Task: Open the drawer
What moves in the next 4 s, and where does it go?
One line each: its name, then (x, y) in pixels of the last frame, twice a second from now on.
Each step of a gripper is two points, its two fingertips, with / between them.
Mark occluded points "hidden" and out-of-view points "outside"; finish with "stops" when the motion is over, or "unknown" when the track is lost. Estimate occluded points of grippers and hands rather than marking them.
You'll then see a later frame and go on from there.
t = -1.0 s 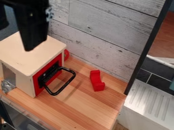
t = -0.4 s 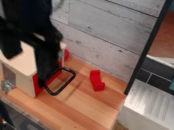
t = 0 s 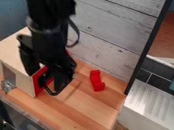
wooden drawer with red front: (35, 66) (35, 66) (35, 66) (36, 67) (41, 70) (46, 74) (51, 77) (62, 84) (68, 90)
black robot gripper: (31, 75)/(58, 91) (41, 78)/(65, 94) (51, 82)/(71, 96) (60, 86)/(77, 99) (65, 93)/(78, 103) (71, 100)/(79, 106) (76, 107)/(81, 110) (89, 117)/(94, 121) (94, 123)/(103, 128)

